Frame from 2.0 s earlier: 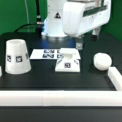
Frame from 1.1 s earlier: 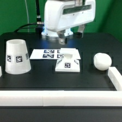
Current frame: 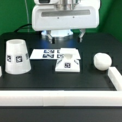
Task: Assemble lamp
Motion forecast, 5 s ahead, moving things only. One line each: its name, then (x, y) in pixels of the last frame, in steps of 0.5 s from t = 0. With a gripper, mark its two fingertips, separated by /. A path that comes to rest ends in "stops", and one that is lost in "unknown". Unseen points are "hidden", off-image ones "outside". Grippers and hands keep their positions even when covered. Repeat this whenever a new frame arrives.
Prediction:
white lamp base: (67, 62) (67, 62) (67, 62) (67, 62) (67, 62) (68, 63) (77, 70) (87, 75) (96, 81) (103, 84) (104, 84)
gripper: (54, 44)/(76, 42) (57, 44)/(79, 44) (57, 50)/(78, 50) (57, 54)/(77, 54) (59, 55)/(75, 54) (59, 55)/(75, 54) (67, 62)/(84, 61) (79, 69)/(98, 67) (89, 74)/(108, 72) (95, 78)/(115, 76) (92, 77)/(118, 75)

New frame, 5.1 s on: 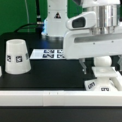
white lamp bulb: (103, 61) (103, 61) (103, 61) (103, 61) (103, 61) (103, 61) (103, 61) (102, 61) (101, 60) (101, 55) (101, 39)
gripper: (90, 75)/(116, 72) (88, 60)/(112, 58) (90, 55)/(113, 53) (89, 56)/(112, 55) (93, 55)/(115, 54) (94, 57)/(115, 56) (91, 61)/(111, 60) (90, 65)/(111, 64) (92, 66)/(109, 65) (92, 60)/(109, 58) (93, 45)/(111, 41)

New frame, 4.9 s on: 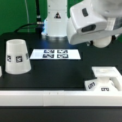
white lamp bulb: (101, 39) (101, 38) (103, 34) (103, 35) (105, 37) (105, 38) (105, 42) (106, 47) (107, 51) (107, 53) (107, 53)
gripper: (92, 44)/(111, 40) (92, 47)/(112, 42) (91, 39)/(113, 34) (90, 36)/(112, 33) (95, 34)/(117, 32) (96, 35)/(118, 32) (100, 37)/(121, 36) (99, 42)/(120, 40) (98, 48)/(119, 46) (99, 49)/(119, 48) (97, 47)/(121, 45)

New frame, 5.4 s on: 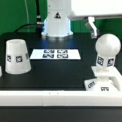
gripper: (99, 37)/outside (98, 41)/outside (101, 47)/outside (98, 52)/(121, 46) (95, 52)/(118, 46) (95, 53)/(119, 47) (96, 51)/outside (101, 49)/outside (101, 49)/outside (95, 51)/outside (95, 53)/outside

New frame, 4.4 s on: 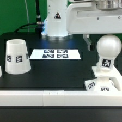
white lamp bulb: (108, 54) (108, 54) (108, 54) (108, 54) (108, 54) (107, 55) (106, 55) (106, 55) (104, 55) (105, 56) (106, 56)
gripper: (95, 50)/outside (95, 52)/outside (100, 54)/(120, 48) (106, 56)/(114, 48) (107, 57)/(107, 49) (105, 57)/(107, 50) (99, 56)/(111, 50) (96, 55)/(114, 51) (92, 53)/(115, 53) (94, 52)/(117, 55) (96, 51)/(116, 56)

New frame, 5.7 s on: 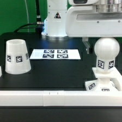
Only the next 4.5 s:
gripper: (93, 53)/(121, 54) (94, 54)/(121, 51) (98, 55)/(118, 49) (105, 55)/(112, 47) (106, 56)/(106, 48) (105, 56)/(106, 48) (99, 55)/(112, 49) (95, 53)/(117, 50) (93, 52)/(117, 51) (95, 52)/(118, 55)

